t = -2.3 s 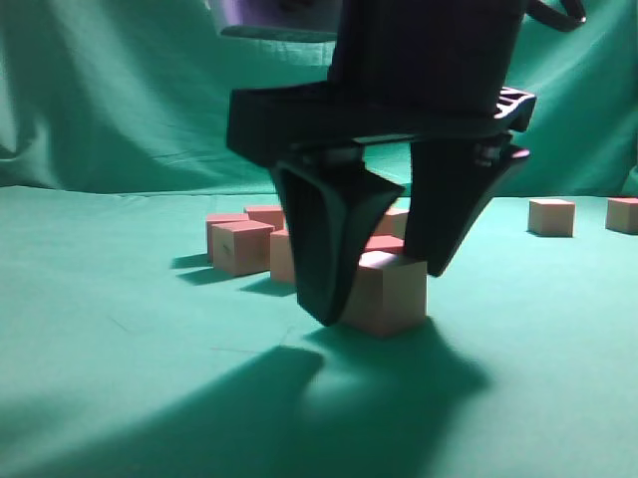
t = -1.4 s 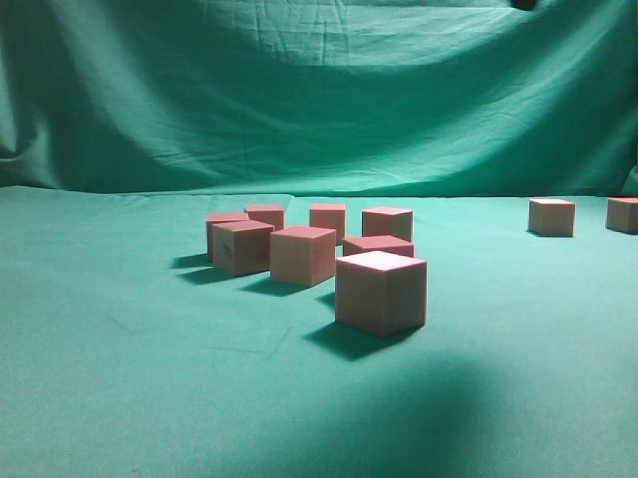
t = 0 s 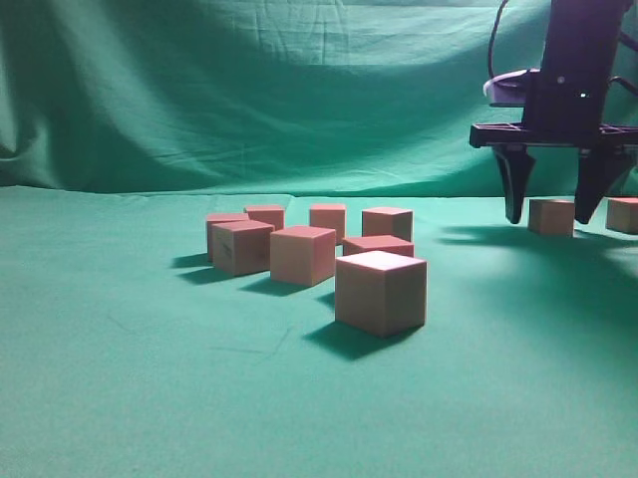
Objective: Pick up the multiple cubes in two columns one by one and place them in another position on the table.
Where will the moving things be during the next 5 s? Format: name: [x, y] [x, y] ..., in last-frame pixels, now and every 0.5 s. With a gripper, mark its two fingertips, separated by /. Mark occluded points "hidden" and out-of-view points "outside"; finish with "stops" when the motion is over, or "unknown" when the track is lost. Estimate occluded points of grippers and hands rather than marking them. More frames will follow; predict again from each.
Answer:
pink cube: [551, 217] hidden hidden hidden [246, 195] [221, 248] [236, 258] [248, 280] [259, 302] stops
black gripper: [514, 222]/[583, 222] outside outside outside [193, 238]/[252, 215] [178, 292]/[228, 267] [199, 304]/[240, 277] [212, 327]/[251, 298] [224, 350]/[260, 317] [138, 345]/[242, 251] outside

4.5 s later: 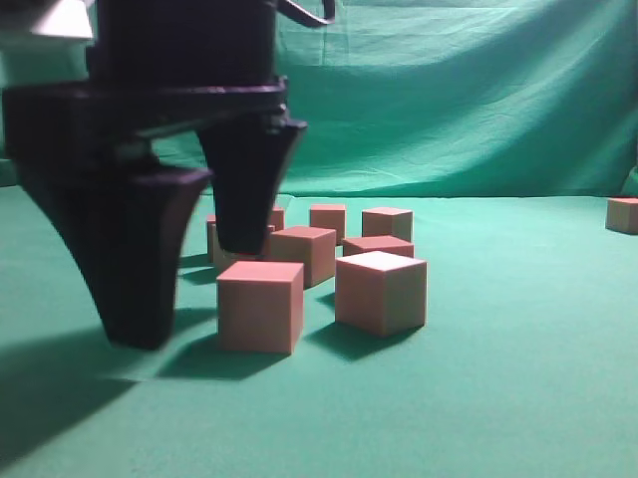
pink cube: [626, 215] [626, 215] [626, 215] [626, 215] [626, 215] [629, 210] [588, 94] [434, 16] [213, 103] [142, 239] [148, 289]
black gripper: [138, 345]/[242, 251] outside outside [600, 124]/[636, 124] [594, 183]/[636, 183] [601, 219]/[636, 219] [561, 108]/[605, 102] [400, 30]/[458, 17] [163, 127]/[240, 113] [95, 273]/[174, 252] [102, 327]/[185, 294]

